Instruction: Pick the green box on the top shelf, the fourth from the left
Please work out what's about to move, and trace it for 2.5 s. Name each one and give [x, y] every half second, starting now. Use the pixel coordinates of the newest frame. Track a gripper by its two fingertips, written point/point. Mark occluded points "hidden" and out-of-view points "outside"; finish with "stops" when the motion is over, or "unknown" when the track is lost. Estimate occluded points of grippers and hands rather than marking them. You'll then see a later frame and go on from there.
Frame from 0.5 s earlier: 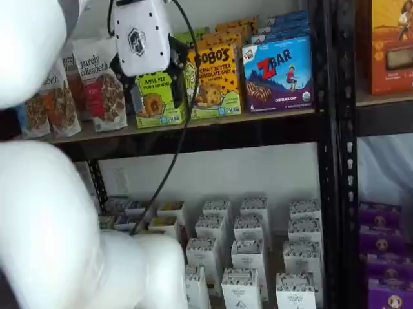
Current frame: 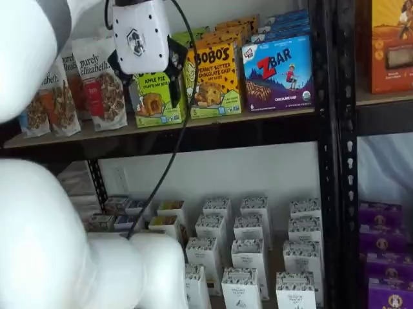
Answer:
white gripper with black fingers: [130, 113]/[174, 108] [134, 111]/[175, 106] [139, 100]/[176, 95] [140, 88]/[173, 83] [140, 77]/[171, 71] [140, 68]/[170, 62]

